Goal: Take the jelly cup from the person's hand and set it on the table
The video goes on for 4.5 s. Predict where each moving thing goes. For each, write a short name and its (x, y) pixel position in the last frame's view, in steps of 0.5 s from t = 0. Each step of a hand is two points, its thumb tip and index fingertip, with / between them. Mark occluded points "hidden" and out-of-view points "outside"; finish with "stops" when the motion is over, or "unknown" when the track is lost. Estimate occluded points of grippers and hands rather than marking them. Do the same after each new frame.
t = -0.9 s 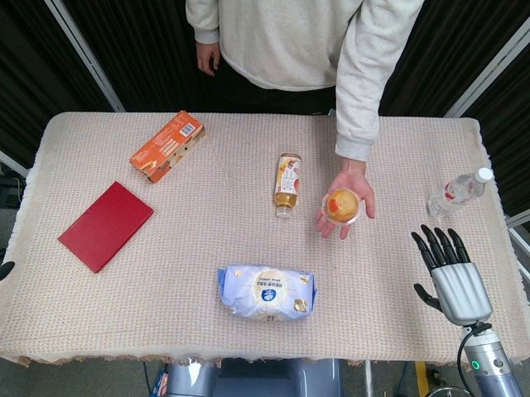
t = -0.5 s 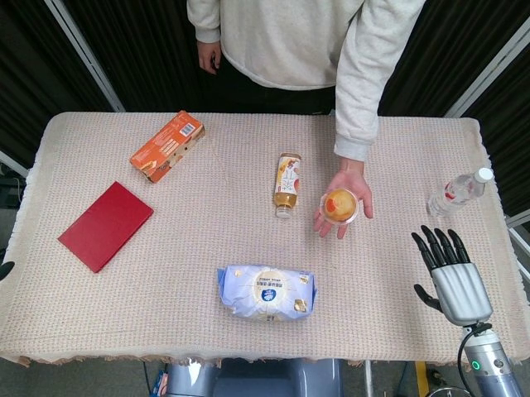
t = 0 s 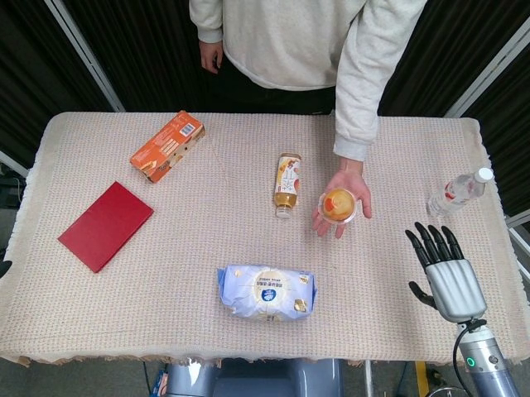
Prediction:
orange jelly cup: (338, 205) (338, 206) (336, 208) (333, 210) (331, 212) (345, 217) (367, 241) (377, 266) (373, 261) (373, 261)
right robot hand: (411, 283)/(407, 231) (368, 251)/(358, 207) (339, 230)/(332, 189) (331, 225)/(327, 188) (329, 225)/(325, 195) (345, 232)/(341, 200) (369, 256)/(365, 224) (379, 280)/(374, 251) (386, 280)/(381, 243) (406, 280)/(398, 231)
human hand on the right: (369, 217)/(338, 237) (369, 216)/(338, 237) (366, 218)/(335, 240) (363, 220)/(332, 242) (359, 222)/(326, 242) stops

